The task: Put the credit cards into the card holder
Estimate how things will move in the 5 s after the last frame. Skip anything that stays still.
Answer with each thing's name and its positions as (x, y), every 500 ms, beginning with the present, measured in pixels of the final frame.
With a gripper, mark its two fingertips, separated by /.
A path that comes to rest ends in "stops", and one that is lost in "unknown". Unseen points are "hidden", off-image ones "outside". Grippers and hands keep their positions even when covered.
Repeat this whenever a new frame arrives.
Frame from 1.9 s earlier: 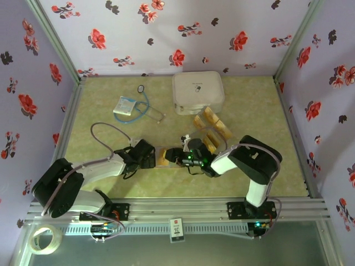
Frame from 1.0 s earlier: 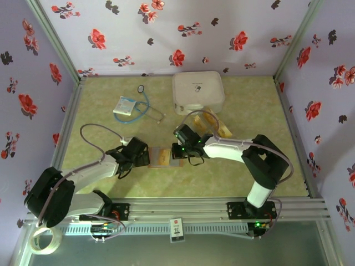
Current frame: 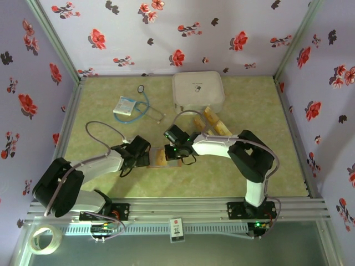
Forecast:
gold credit card: (161, 158) (156, 158) stops
robot's left gripper: (124, 160)/(143, 158) (124, 160)/(143, 158) (124, 159)/(143, 157) (119, 157)/(139, 153) (120, 157)/(140, 154) (121, 158)/(141, 155) (123, 159)/(142, 156) (123, 159)/(142, 156) (121, 155)/(141, 151) (120, 155)/(140, 152) (123, 157)/(143, 154)
robot's right gripper: (169, 155)/(169, 155) (163, 156)/(163, 156) (163, 156)/(163, 156) (166, 157)/(166, 157) (163, 155)/(163, 155) (162, 155)/(162, 155) (160, 155)/(160, 155) (159, 154)/(159, 154) (165, 155)/(165, 155) (172, 149)/(172, 149) (170, 147)/(176, 146)

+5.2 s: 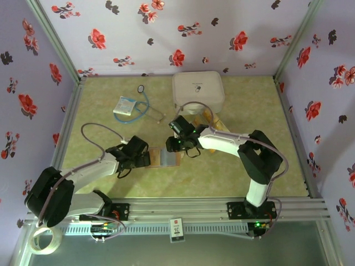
robot's left gripper: (125, 161)/(145, 158) (128, 161)/(147, 158) (128, 164)/(148, 161) (129, 164)/(148, 161) (129, 163)/(148, 161) (128, 163)/(147, 160) (115, 155)/(135, 148) (114, 155)/(134, 149) (124, 155)/(144, 152) (127, 156)/(147, 153) (130, 154)/(149, 152)
robot's right gripper: (170, 147)/(176, 146) (171, 149)/(178, 148) (171, 149)/(177, 149) (171, 152)/(178, 151) (169, 151)/(176, 151) (161, 150)/(166, 150) (149, 150)/(155, 150) (146, 152)/(152, 152) (165, 144)/(172, 144) (181, 153)/(188, 152) (185, 143)/(185, 143)

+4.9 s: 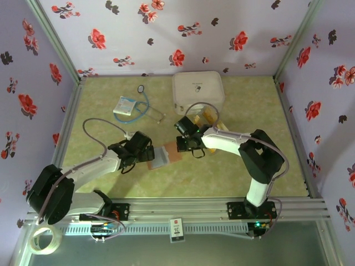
brown card holder with clear sleeves: (164, 156) (170, 151) (167, 152) stops
robot's left gripper: (129, 155)/(149, 152) (134, 153)/(153, 151) (137, 154)/(157, 153) (137, 155)/(156, 155) (136, 155)/(155, 154) (134, 155)/(153, 154) (134, 151)/(154, 150) stops
robot's right gripper: (183, 146)/(183, 146) (191, 147)/(191, 147) (188, 148)/(188, 148) (188, 149)/(188, 149) (188, 149)/(188, 149) (180, 140)/(194, 139) (189, 129)/(209, 124) (200, 136)/(208, 132) (206, 139)/(211, 137) (207, 142)/(211, 140) (208, 144)/(211, 142)

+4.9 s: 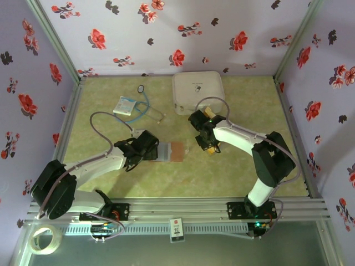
gold credit card: (208, 146) (208, 147) (208, 147) (207, 147) (207, 146) (206, 143) (198, 139) (183, 143) (176, 147) stops
robot's right gripper: (208, 144)/(211, 142) (208, 142)/(212, 140) (209, 143)/(212, 141) (209, 145)/(212, 143) (209, 145)/(210, 144) (208, 145)/(208, 145) (200, 136)/(200, 136) (180, 142)/(180, 142) (176, 147)/(176, 147) stops

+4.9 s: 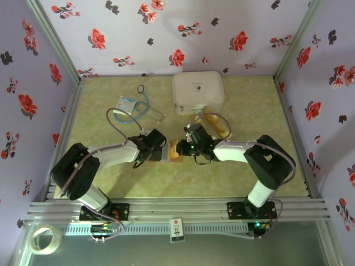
gold credit card: (175, 149) (173, 147) (171, 146) (170, 147) (169, 147) (168, 147) (168, 149) stops
robot's right gripper: (177, 149)/(177, 149) (176, 148)/(176, 148) (173, 145)/(173, 145) (173, 147)/(173, 147) (172, 147)/(172, 147) (171, 148)/(171, 148) (171, 150)/(171, 150) stops

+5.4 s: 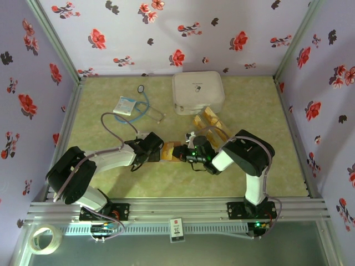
brown card holder with clear sleeves: (164, 152) (164, 152) (164, 152) (163, 152) (164, 152) (167, 152) stops
robot's left gripper: (134, 153)/(153, 153) (134, 153)/(153, 153) (134, 153)/(153, 153) (131, 154)/(151, 153) (125, 153)/(145, 150) (124, 156)/(143, 153) (124, 157)/(144, 154) (127, 155)/(146, 152) stops
robot's right gripper: (171, 152)/(171, 152) (170, 152)/(170, 152) (170, 152)/(170, 152) (166, 150)/(168, 152) (163, 148)/(169, 151) (165, 147)/(174, 149) (167, 143)/(179, 143) (180, 139)/(180, 139) (178, 141)/(178, 141) (177, 142)/(177, 142) (174, 143)/(174, 143)

